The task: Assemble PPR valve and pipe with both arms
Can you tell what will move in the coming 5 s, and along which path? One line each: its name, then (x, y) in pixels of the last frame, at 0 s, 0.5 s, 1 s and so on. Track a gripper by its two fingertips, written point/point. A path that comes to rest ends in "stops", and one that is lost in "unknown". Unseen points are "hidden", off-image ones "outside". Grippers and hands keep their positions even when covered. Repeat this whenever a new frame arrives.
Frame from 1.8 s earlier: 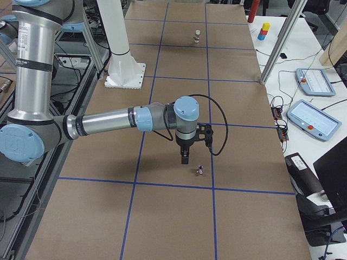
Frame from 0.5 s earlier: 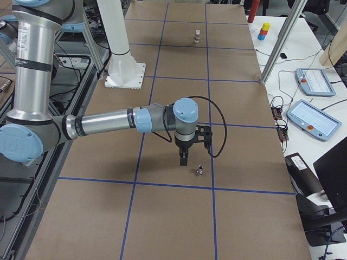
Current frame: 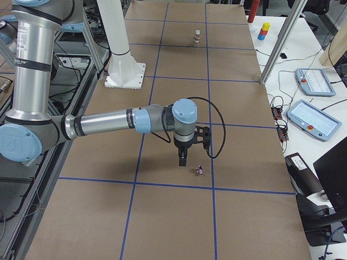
robot's left gripper: outside outside outside outside outside outside (194, 2)/(192, 6) (195, 14)/(192, 19) (198, 24)/(195, 29) (199, 27)/(196, 33) (199, 28)/(197, 34)
robot's right gripper: (183, 146)/(182, 164) (181, 147)/(181, 165) (181, 149)/(180, 167) (180, 149)/(178, 167) (179, 151)/(177, 169) (181, 149)/(179, 166) (182, 146)/(181, 164) (183, 144)/(183, 162) stops

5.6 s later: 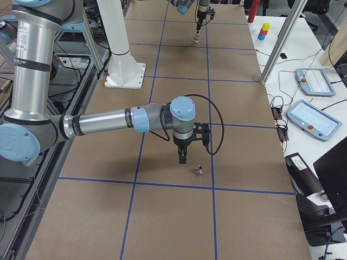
white PPR valve: (197, 36) (197, 37) (197, 38) (199, 45) (201, 53) (200, 61) (200, 69) (199, 72) (198, 73) stops
robot's left gripper: (198, 30)/(196, 34) (197, 32)/(196, 35) (196, 33)/(196, 35) (200, 36)/(199, 38) (201, 50)/(201, 53) (201, 63)/(201, 66) (199, 67)/(199, 70) (197, 68)/(197, 71) (196, 69)/(196, 72) stops

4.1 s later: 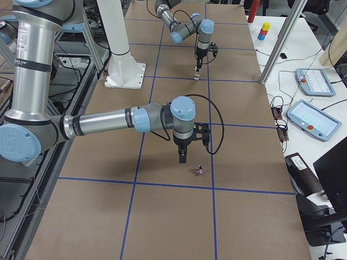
robot's left gripper: (196, 69)/(196, 72) (196, 70)/(195, 73) (195, 70)/(195, 74) (195, 67)/(195, 74) (195, 57)/(194, 64) (193, 42)/(191, 47) (194, 36)/(192, 41) stops
robot's right gripper: (183, 143)/(183, 160) (183, 143)/(183, 160) (183, 143)/(183, 160) (183, 143)/(183, 160) (182, 142)/(183, 159) (187, 147)/(189, 163) (199, 151)/(200, 167) (206, 155)/(203, 169) (206, 159)/(203, 173) (204, 160)/(201, 173) (203, 162)/(200, 173)

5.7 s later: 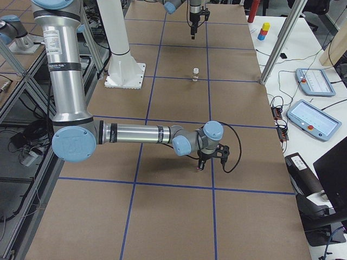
small metal pipe fitting: (201, 166) (203, 134) (206, 101) (204, 82) (199, 73) (194, 64) (194, 64) (196, 65) stops
robot's left gripper: (194, 35)/(192, 40) (196, 32)/(194, 38) (198, 28)/(195, 33) (200, 23)/(196, 28) stops
robot's right gripper: (202, 161)/(201, 166) (214, 131)/(213, 135) (213, 95)/(212, 98) (202, 71)/(201, 74) (194, 62)/(193, 65) (193, 59)/(192, 62) (195, 60)/(195, 63) (196, 62)/(196, 64) stops

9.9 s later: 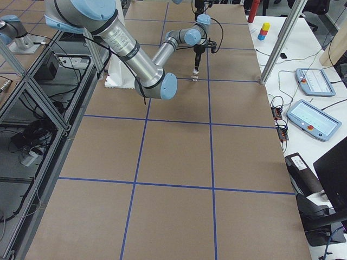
robot's left gripper: (199, 21)/(196, 26) (199, 20)/(195, 25) (197, 14)/(194, 19) (199, 7)/(195, 12) (201, 3)/(197, 7) (199, 1)/(196, 5) outside/(194, 3) outside/(193, 2) outside/(192, 2) outside/(192, 1) outside
robot's right gripper: (197, 63)/(196, 69) (198, 60)/(197, 68) (196, 74)/(195, 84) (199, 101)/(200, 114) (198, 134)/(200, 150) (196, 144)/(199, 161) (196, 144)/(199, 161) (194, 148)/(196, 165) (193, 149)/(195, 166) (194, 147)/(196, 164) (194, 145)/(197, 162)

